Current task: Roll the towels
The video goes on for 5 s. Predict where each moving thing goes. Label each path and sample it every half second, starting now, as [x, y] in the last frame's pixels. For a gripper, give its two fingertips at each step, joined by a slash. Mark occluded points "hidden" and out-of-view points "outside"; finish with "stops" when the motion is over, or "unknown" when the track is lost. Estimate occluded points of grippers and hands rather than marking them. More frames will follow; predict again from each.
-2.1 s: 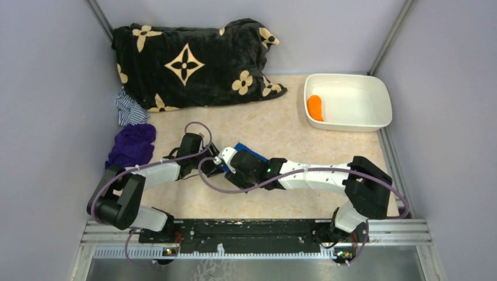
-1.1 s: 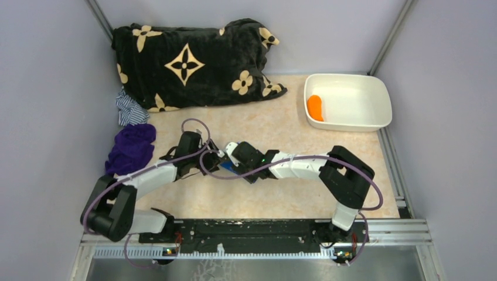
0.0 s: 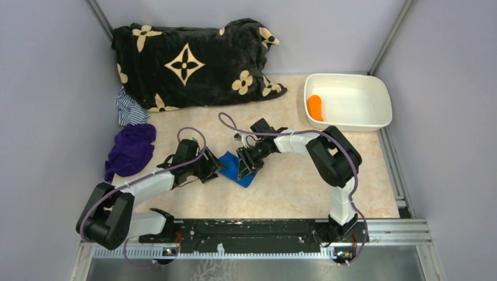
robot's left gripper: [217, 174]/[226, 166] [217, 174]/[225, 167] [218, 174]/[226, 166] [217, 171]/[226, 164] [215, 169]/[224, 160] [220, 166]/[227, 156] [221, 165]/[227, 157] stops
robot's right gripper: [239, 180]/[244, 177] [240, 176]/[247, 165] [238, 183]/[242, 170] [240, 174]/[244, 164] [240, 170]/[243, 166] [233, 173]/[236, 171] [232, 174]/[236, 171] [233, 176]/[241, 165] [235, 178]/[242, 167] [235, 177]/[243, 166] [234, 173]/[242, 161]

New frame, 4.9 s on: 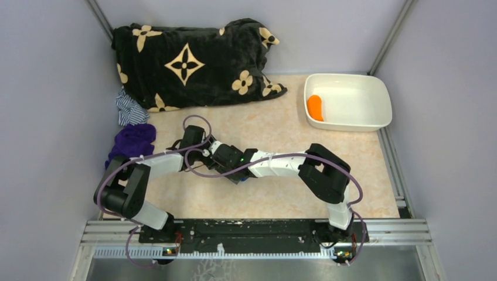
blue towel: [233, 167] hidden hidden [238, 166] [259, 152] [306, 102] [348, 91] [331, 109] [335, 108] [327, 106] [319, 105]
white plastic tub: [348, 102] [348, 102] [348, 102] [348, 102] [348, 102] [348, 102] [348, 102] [347, 102] [343, 100] [334, 100] [331, 99]
orange rolled towel: [315, 108] [315, 108] [315, 108] [315, 108] [315, 108] hidden [315, 108] [314, 108] [309, 104] [301, 102] [298, 102]
robot's left gripper: [223, 162]/[230, 154] [222, 162]/[230, 154] [222, 162]/[230, 154] [220, 161]/[229, 152] [185, 126]/[194, 117] [169, 117]/[183, 111] [166, 120]/[181, 114] stops
robot's right gripper: [235, 174]/[243, 162] [229, 169]/[237, 157] [231, 170]/[238, 161] [235, 167]/[238, 163] [257, 157]/[261, 154] [314, 96]/[319, 94] [350, 99]/[354, 97] [336, 114]/[341, 112] [330, 111]/[335, 110] [322, 110]/[326, 110] [313, 109]/[318, 109]

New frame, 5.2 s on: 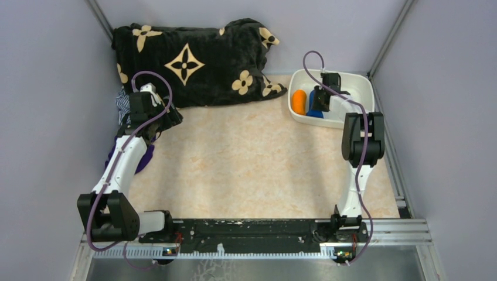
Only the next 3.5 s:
robot's left gripper: [167, 123]/[182, 117] [167, 124]/[182, 117] [167, 124]/[183, 117] [168, 124]/[183, 118] [168, 124]/[183, 118] [161, 120]/[178, 113] [143, 125]/[164, 117] [146, 133]/[167, 126]
robot's right gripper: [312, 108]/[316, 109] [308, 108]/[313, 109] [306, 108]/[310, 109] [301, 107]/[309, 109] [301, 103]/[313, 106] [313, 89]/[331, 94] [331, 102]/[354, 109] [330, 113]/[353, 119]

